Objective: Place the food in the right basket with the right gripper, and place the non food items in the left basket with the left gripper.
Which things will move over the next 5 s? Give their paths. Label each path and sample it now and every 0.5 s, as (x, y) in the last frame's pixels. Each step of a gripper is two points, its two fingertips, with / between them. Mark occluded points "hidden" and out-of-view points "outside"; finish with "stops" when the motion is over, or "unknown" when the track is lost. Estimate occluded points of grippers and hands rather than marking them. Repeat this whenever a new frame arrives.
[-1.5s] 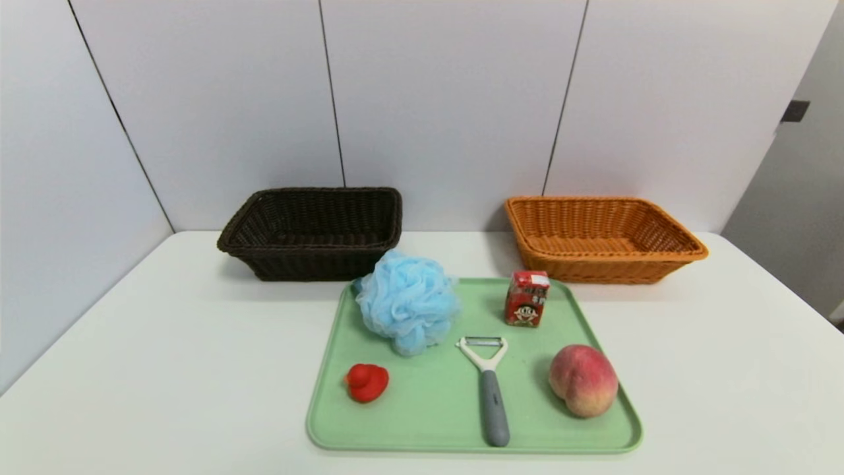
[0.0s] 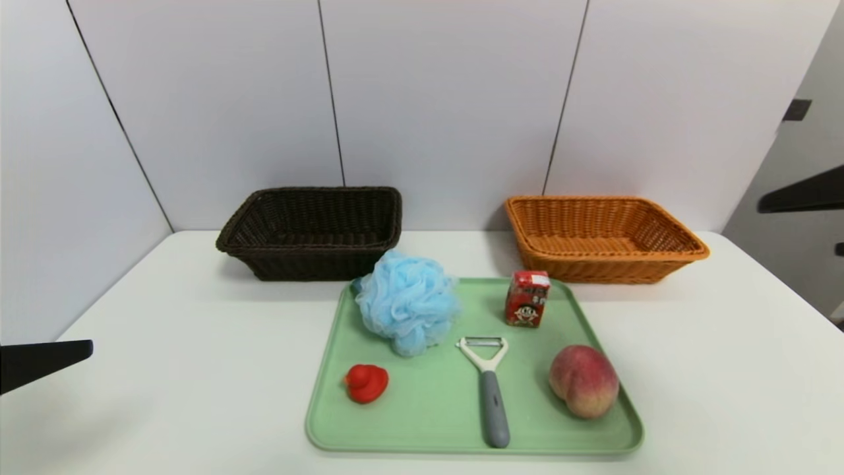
peach: (583, 381) (583, 381) (583, 381) (583, 381) (583, 381) (583, 381) (589, 381) (611, 303) (636, 176) (629, 158) (601, 202)
robot's left gripper: (4, 350)/(94, 342) (44, 351)/(128, 342) (50, 358)/(133, 351) (51, 362)/(134, 355) (53, 363)/(135, 357) (53, 366)/(135, 360) (52, 368)/(135, 362) (53, 369)/(135, 363) (49, 367)/(132, 362) (46, 359)/(128, 354) (49, 360)/(131, 354)
robot's right gripper: (740, 209)/(817, 250) (605, 303)/(707, 348) (558, 340)/(652, 375) (553, 359)/(644, 391) (544, 367)/(632, 400) (556, 378)/(610, 398) (564, 376)/(617, 396) (589, 321)/(645, 350) (625, 126)/(654, 163) (611, 156)/(633, 184) (588, 197)/(608, 221)

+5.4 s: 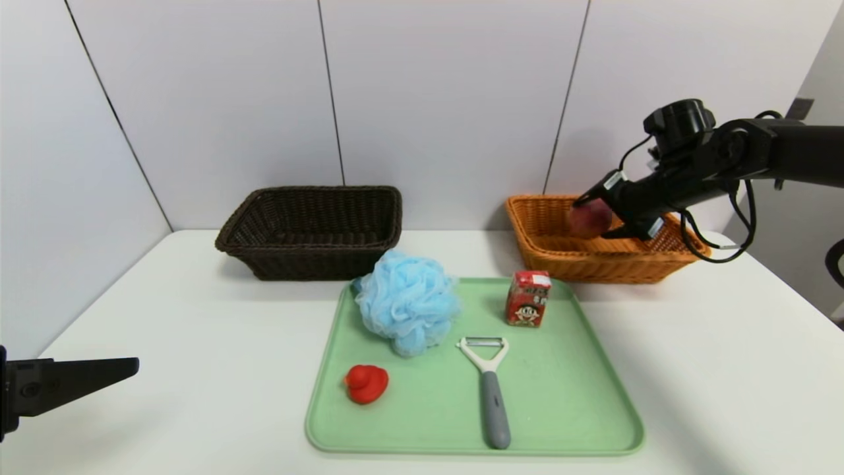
robot's left gripper: (51, 365)/(134, 360) (47, 365)/(130, 360) (49, 338)/(129, 330) (48, 347)/(126, 343) (42, 354)/(121, 351) (48, 359)/(127, 356) (49, 364)/(128, 361) (50, 366)/(130, 364) (53, 368)/(132, 365) (58, 371)/(136, 369) (60, 370)/(139, 369)
robot's right gripper: (580, 205)/(607, 233) (581, 191)/(614, 226) (605, 112)/(649, 162) (624, 163)/(691, 223) (604, 218)/(683, 265) (549, 265)/(632, 278) (512, 289)/(587, 295) (502, 286)/(569, 293) (497, 290)/(560, 297) stops

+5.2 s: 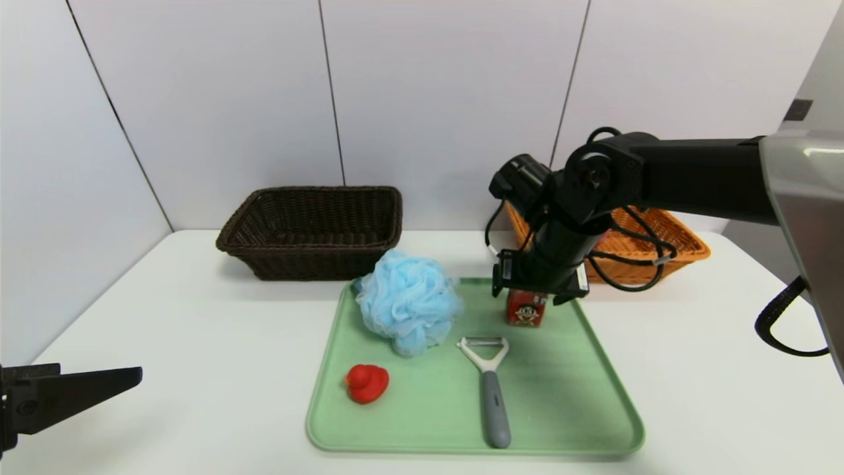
red drink carton: (526, 298) (528, 298) (537, 264) (559, 185) (616, 172) (640, 187) (635, 211) (631, 235) (623, 240) stops
robot's left gripper: (60, 370)/(139, 369) (59, 370)/(138, 368) (60, 371)/(139, 369) (61, 372)/(140, 370) (63, 370)/(142, 369) (64, 373)/(143, 372) (66, 374)/(145, 373) (66, 374)/(145, 373) (67, 366)/(146, 364) (83, 302)/(160, 293) (165, 242)/(247, 226)
robot's right gripper: (503, 294)/(555, 300) (515, 295)/(542, 298) (513, 281)/(540, 286) (534, 174)/(560, 185) (620, 143)/(643, 155) (640, 190)/(661, 201) (636, 212)/(657, 222) (628, 210)/(662, 226) (620, 184)/(666, 205) (628, 145)/(689, 174) (631, 195)/(705, 233)

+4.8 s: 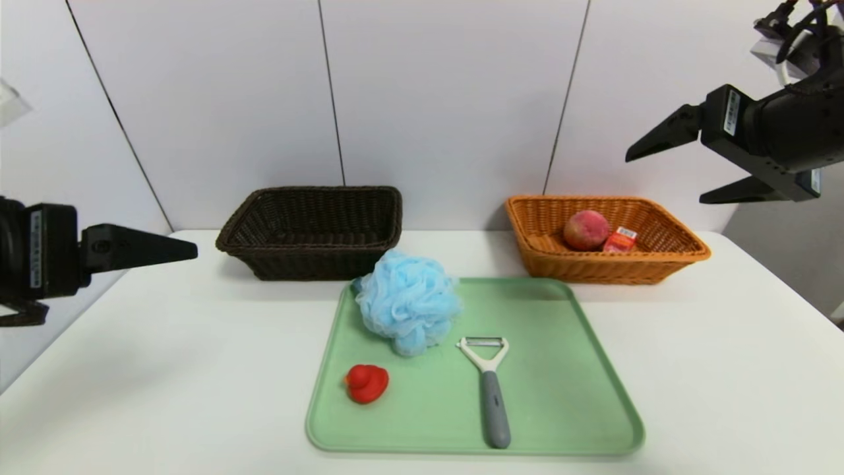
blue bath pouf: (407, 302) (407, 302) (407, 302) (407, 302) (407, 303) (406, 302) (406, 299) (429, 299) (443, 260) (372, 154) (285, 105)
robot's left gripper: (119, 258)/(197, 244) (241, 238)/(326, 224) (342, 261)/(421, 249) (368, 284)/(437, 280) (373, 297)/(437, 294) (376, 304)/(437, 301) (395, 301)/(423, 300) (414, 304)/(432, 303) (437, 282)/(454, 279) (375, 157)/(392, 149) (263, 122)/(278, 116)
robot's right gripper: (632, 161)/(702, 199) (672, 245)/(756, 270) (718, 296)/(809, 310) (724, 328)/(816, 338) (724, 343)/(816, 351) (726, 350)/(818, 357) (728, 353)/(819, 359) (733, 357)/(824, 363) (744, 360)/(834, 367) (735, 356)/(826, 364) (711, 336)/(798, 346)

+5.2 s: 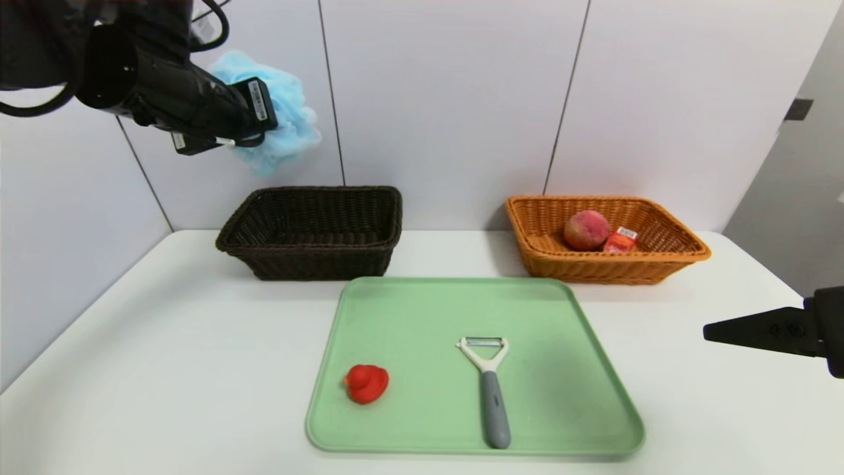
blue bath pouf: (264, 113) (272, 169) (275, 194) (282, 219) (281, 221) (281, 222) hidden hidden (281, 222) stops
robot's left gripper: (257, 139)/(272, 134) (260, 187)/(272, 186) (264, 210)/(279, 208) (254, 212)/(293, 209) (257, 175)/(313, 168) (347, 226)/(427, 221) (433, 307)/(520, 310) (441, 350)/(526, 362) (450, 369)/(532, 383) (457, 385)/(537, 400) (456, 389)/(534, 406)
robot's right gripper: (711, 335)/(799, 345) (698, 326)/(785, 337) (694, 326)/(782, 338) (694, 327)/(781, 339) (696, 329)/(783, 341) (692, 343)/(780, 353) (688, 369)/(777, 376) (686, 379)/(776, 389) (673, 380)/(758, 393) stops

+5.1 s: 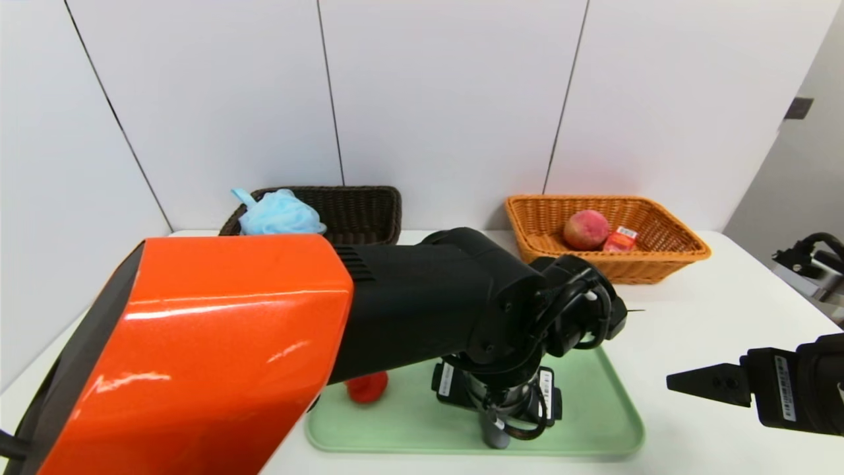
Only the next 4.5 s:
gray-handled peeler: (489, 389) (489, 389) (488, 388) (491, 356) (411, 238) (352, 164) (341, 184) (337, 203) (335, 212) (334, 222)
robot's left gripper: (456, 389)/(534, 407) (473, 396)/(509, 405) (485, 400)/(497, 403) (494, 362)/(505, 365) (434, 223)/(446, 222) (340, 172)/(350, 171) (337, 197)/(345, 196) (339, 212)/(346, 211) (337, 223)/(344, 222) (331, 225)/(353, 224)
robot's right gripper: (674, 385)/(759, 397) (675, 383)/(760, 395) (683, 381)/(767, 393) (686, 384)/(770, 395) (684, 383)/(769, 395) (671, 347)/(752, 361) (653, 288)/(729, 287) (649, 258)/(722, 247) stops

